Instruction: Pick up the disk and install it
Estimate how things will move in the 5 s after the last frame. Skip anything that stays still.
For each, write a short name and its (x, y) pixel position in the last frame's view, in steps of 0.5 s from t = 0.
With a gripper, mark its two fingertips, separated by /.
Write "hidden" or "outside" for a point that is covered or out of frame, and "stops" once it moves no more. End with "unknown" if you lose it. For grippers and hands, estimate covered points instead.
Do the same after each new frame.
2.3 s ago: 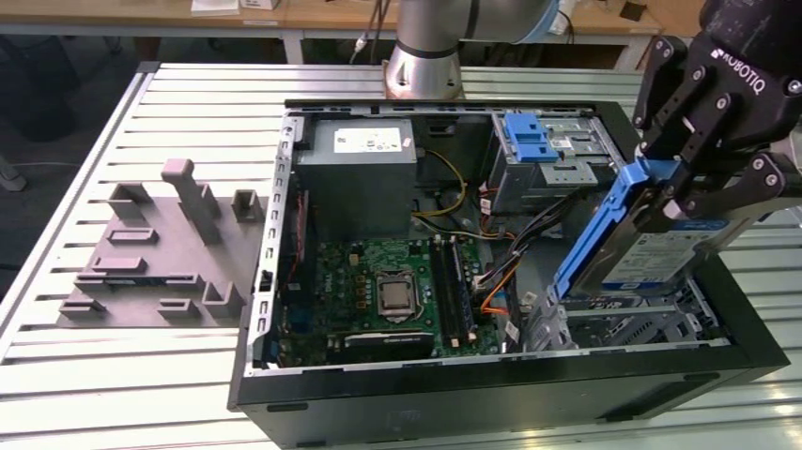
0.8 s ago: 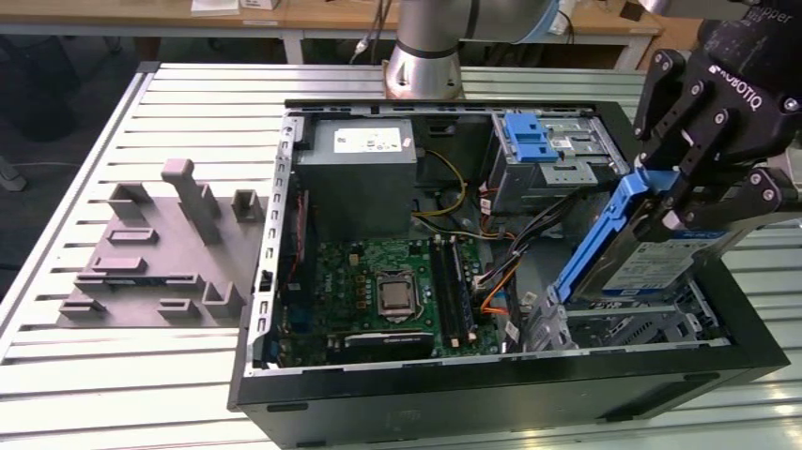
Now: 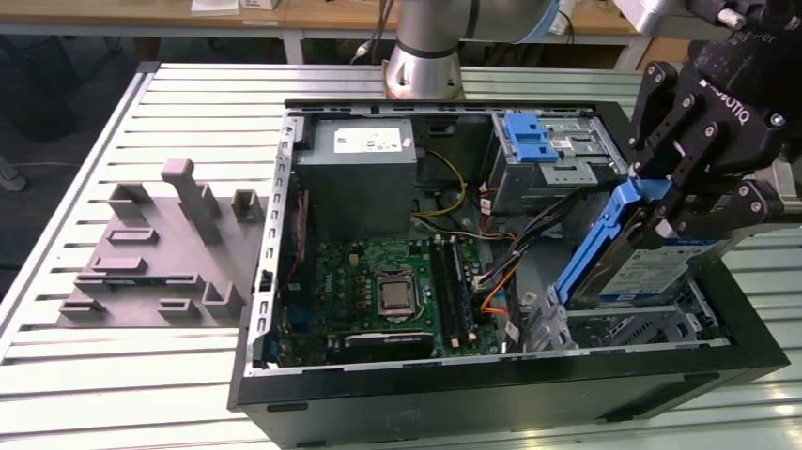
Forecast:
hard disk in blue caddy: (647, 254) (644, 257) (645, 255) (647, 253) (647, 253) (645, 255) (643, 258) (641, 261) (638, 265) (635, 268) (631, 273)
black Robotiq gripper: (635, 244)/(633, 216) (631, 247)/(629, 219) (633, 246)/(631, 219) (635, 245)/(633, 217) (635, 244)/(633, 216) (633, 246)/(630, 219) (630, 249)/(627, 222) (627, 253)/(624, 225) (623, 256)/(621, 229) (620, 261)/(617, 234) (616, 266)/(614, 239)

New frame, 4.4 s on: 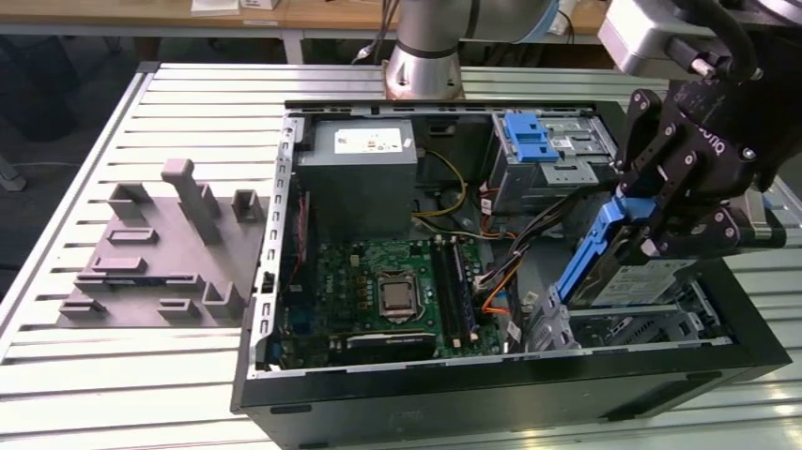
hard disk in blue caddy: (635, 267) (632, 272) (628, 276) (624, 280) (622, 282) (621, 285) (619, 287) (616, 291) (610, 299) (603, 308) (597, 317)
black Robotiq gripper: (620, 260)/(618, 233) (617, 265)/(614, 238) (613, 270)/(610, 243) (609, 275)/(606, 247) (607, 278)/(604, 250) (604, 281)/(602, 253) (602, 284)/(600, 256) (600, 286)/(597, 259) (597, 284)/(595, 261) (595, 281)/(592, 262) (592, 279)/(590, 263)

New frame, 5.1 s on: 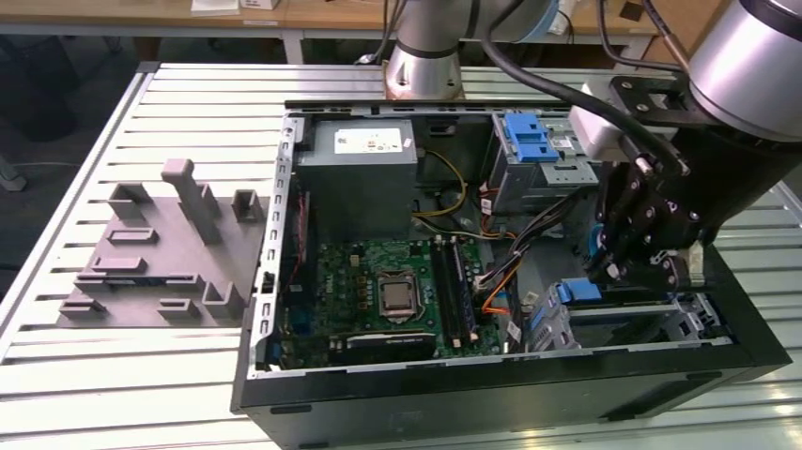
black Robotiq gripper: (591, 279)/(589, 264) (591, 279)/(589, 264) (591, 279)/(589, 264) (591, 279)/(589, 265) (596, 279)/(593, 265) (610, 278)/(606, 264) (632, 276)/(628, 262) (640, 272)/(635, 256) (644, 269)/(637, 251) (641, 263)/(635, 247) (639, 257)/(634, 244)

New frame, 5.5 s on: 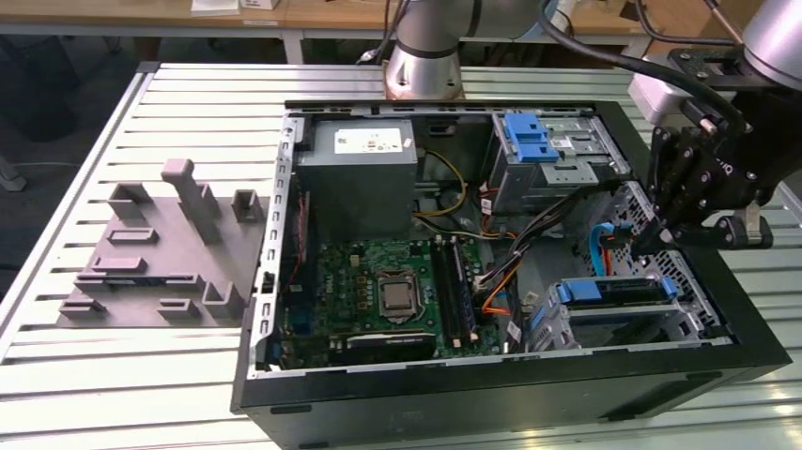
black Robotiq gripper: (637, 251)/(632, 241) (637, 254)/(629, 234) (636, 255)/(628, 232) (634, 256)/(625, 230) (630, 254)/(623, 231) (626, 251)/(620, 232) (623, 248)/(618, 233) (621, 247)/(617, 233) (623, 252)/(619, 240) (628, 261)/(624, 250) (630, 269)/(626, 257)

